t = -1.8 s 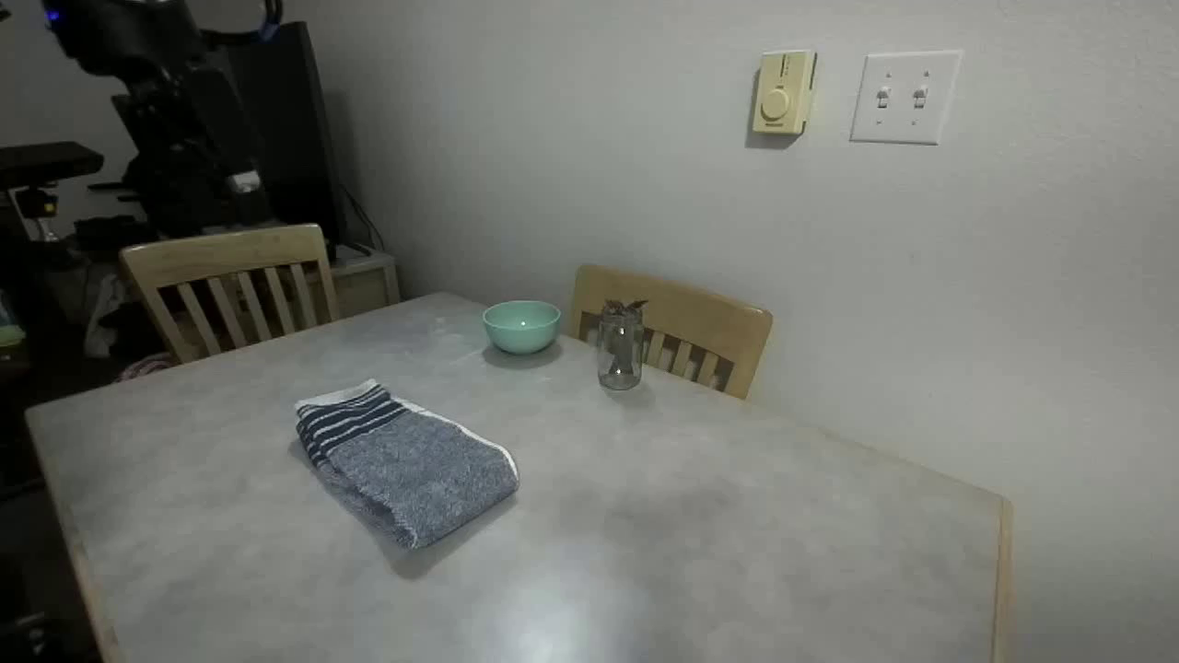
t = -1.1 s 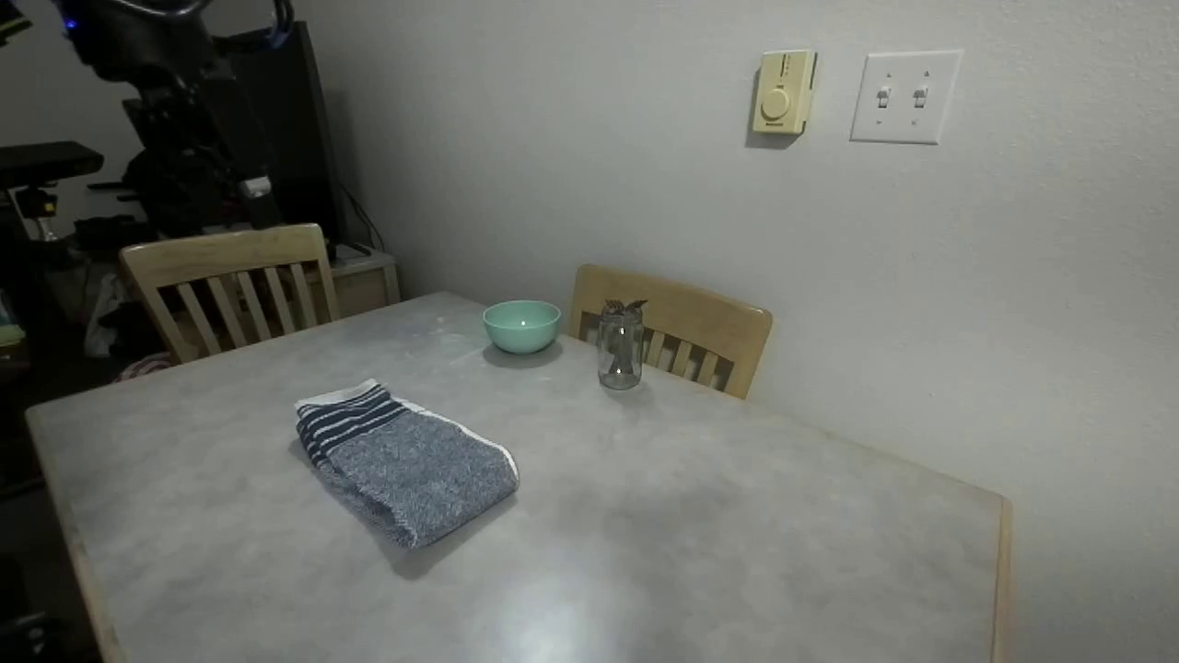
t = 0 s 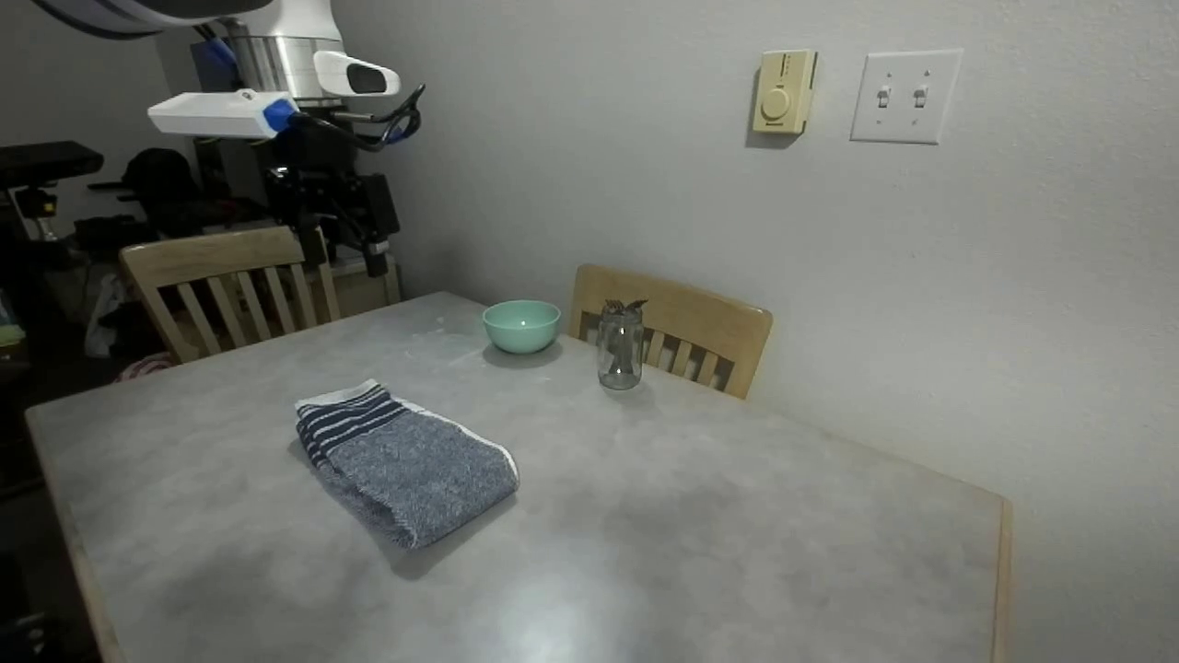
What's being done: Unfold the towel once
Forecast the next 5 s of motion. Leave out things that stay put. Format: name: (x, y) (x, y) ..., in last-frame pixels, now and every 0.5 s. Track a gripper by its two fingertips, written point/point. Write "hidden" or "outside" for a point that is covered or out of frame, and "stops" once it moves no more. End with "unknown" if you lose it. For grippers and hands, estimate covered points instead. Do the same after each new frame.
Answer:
gripper: (380, 271)/(322, 263) (379, 281)/(321, 274) (393, 294)/(341, 291) (408, 320)/(356, 316) (400, 342)/(348, 335) (399, 339)/(351, 330) (357, 351)/(328, 337) (332, 367)/(310, 357) (337, 385)/(313, 377) (348, 412)/(322, 403) (351, 407)/(323, 399)

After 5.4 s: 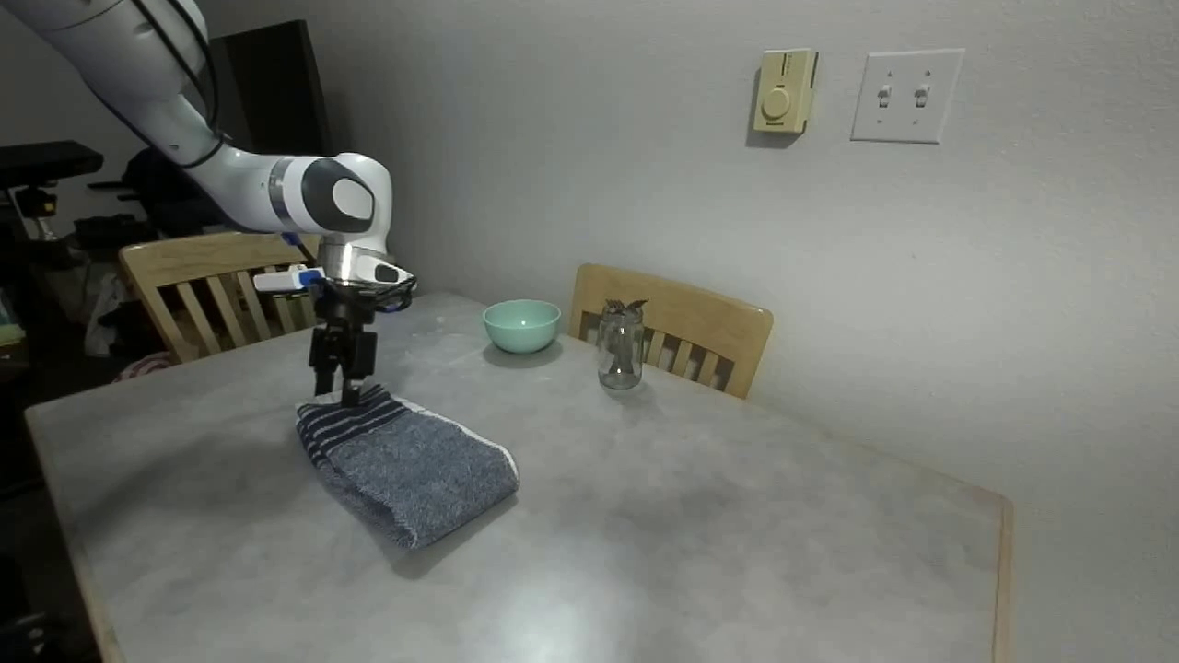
blue striped towel: (405, 462) (405, 462) (405, 462) (405, 462) (405, 462) (405, 459) (400, 433) (402, 409) stops
gripper: (351, 404)/(325, 397) (348, 410)/(328, 405) (351, 413)/(333, 409) (356, 407)/(338, 403) (351, 406)/(345, 405) (349, 401)/(347, 400) (359, 370)/(357, 370) (370, 349)/(368, 349) (369, 331)/(367, 331) (375, 331)/(372, 331) (383, 350)/(380, 350)

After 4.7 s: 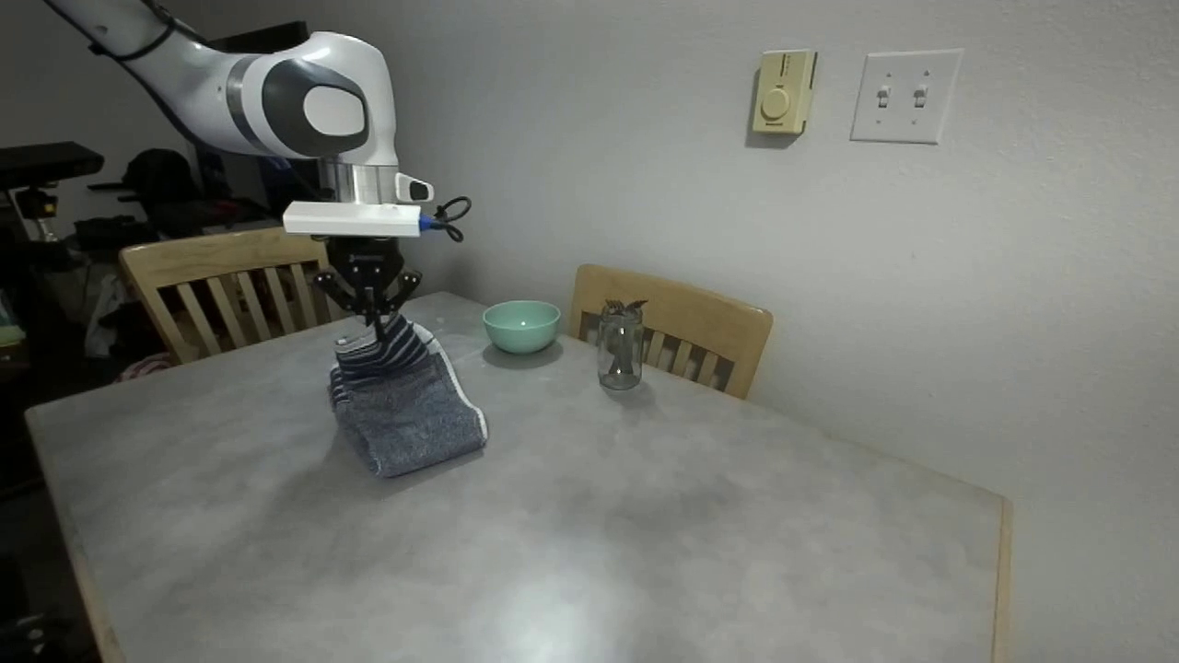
blue striped towel: (405, 400) (407, 407) (409, 415) (409, 435) (419, 474) (422, 485) (431, 479) (461, 481) (498, 521) (509, 534) (509, 534)
gripper: (380, 336)/(377, 337) (394, 351)/(391, 351) (429, 369)/(425, 370) (445, 440)/(441, 441) (468, 531)/(464, 532) (478, 543)/(474, 545) (525, 523)/(521, 525) (618, 496)/(613, 498) (654, 470)/(604, 487) (647, 456)/(560, 479) (575, 581)/(522, 582)

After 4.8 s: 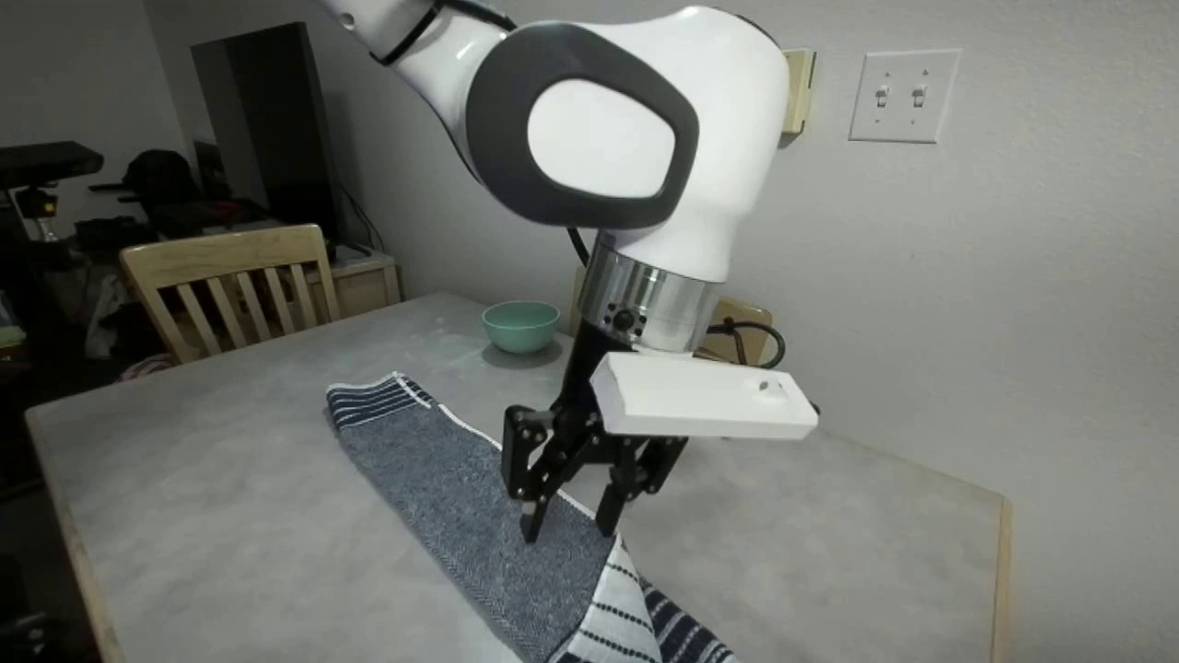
gripper: (604, 529)/(533, 537) (541, 636)/(522, 634) outside outside outside outside outside (717, 651)/(715, 651) (671, 578)/(625, 573) (583, 487)/(506, 475) (466, 419)/(402, 405)

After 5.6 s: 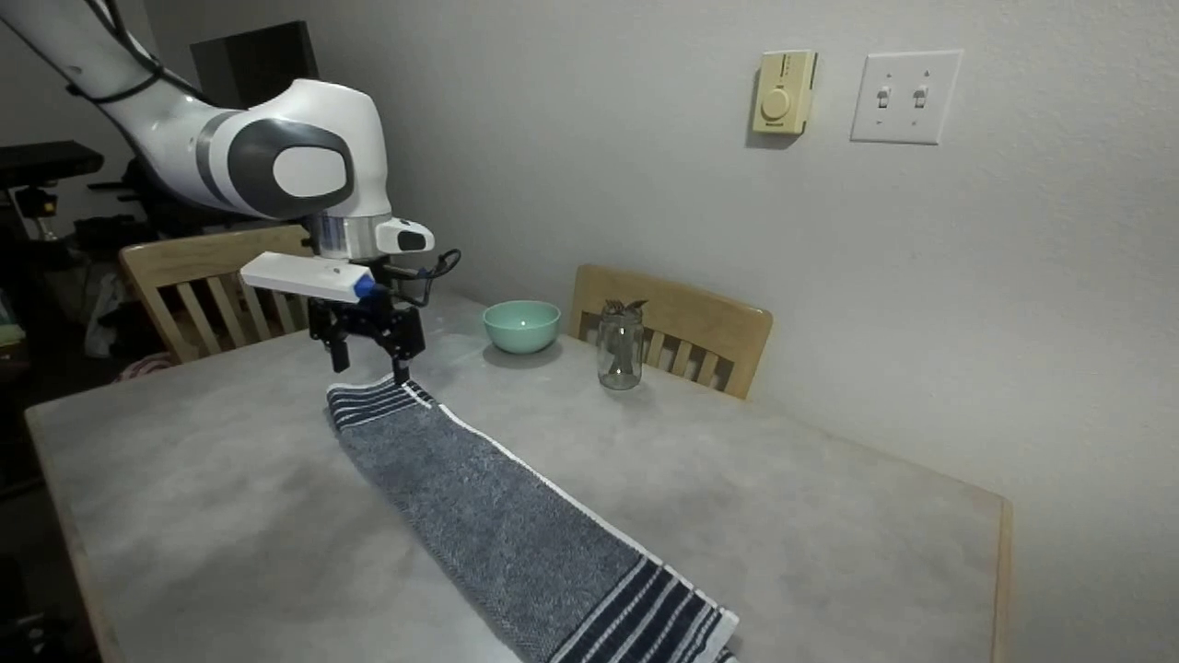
blue striped towel: (519, 536) (519, 536) (519, 536) (519, 536) (519, 536) (519, 536) (519, 536) (519, 536) (518, 535) (509, 521) (500, 508)
gripper: (402, 378)/(345, 368) (396, 363)/(355, 350) (394, 361)/(355, 348) (367, 362)/(339, 353) (370, 376)/(349, 369) (380, 391)/(361, 385) (376, 390)/(366, 387) (369, 394)/(365, 392) (367, 395)/(366, 395) (365, 381)/(364, 381) (363, 372)/(361, 372)

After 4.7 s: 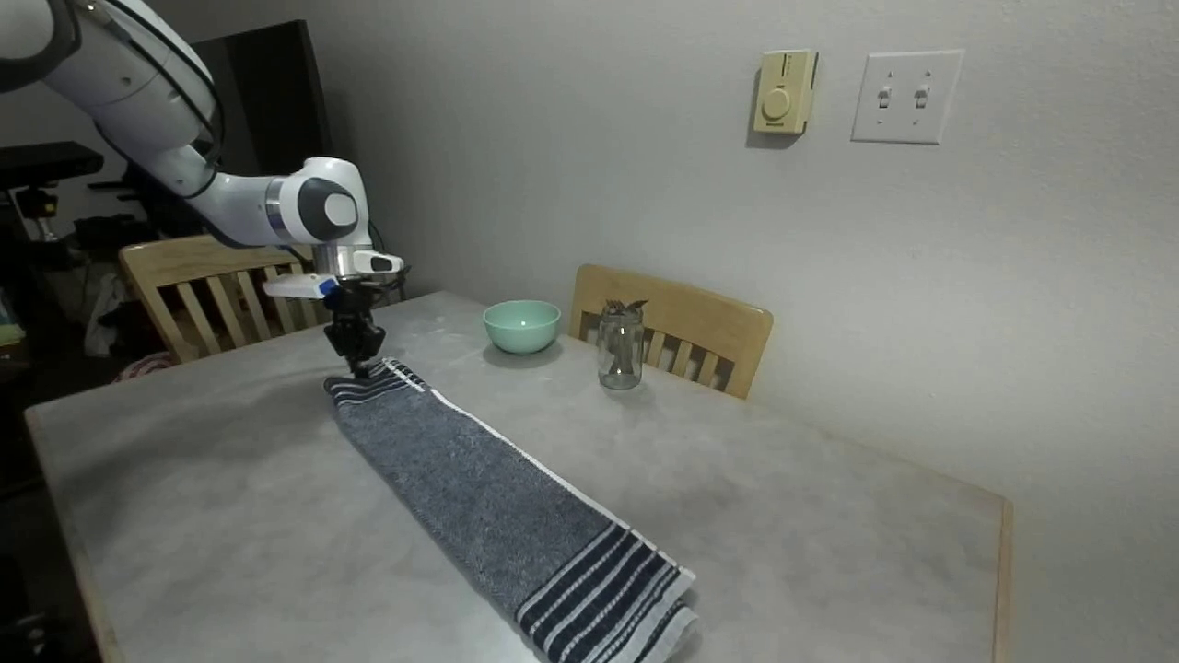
blue striped towel: (505, 516) (498, 504) (492, 492) (486, 482) (485, 479) (483, 476) (483, 475) (483, 475) (487, 471) stops
gripper: (363, 378)/(361, 378) (363, 365)/(361, 365) (361, 351)/(359, 351) (362, 332)/(359, 332) (369, 322)/(366, 322) (383, 321)/(381, 321) (380, 321)/(378, 321) (379, 319)/(377, 319) (397, 303)/(395, 304) (407, 299)/(405, 299) (406, 297)/(404, 298)

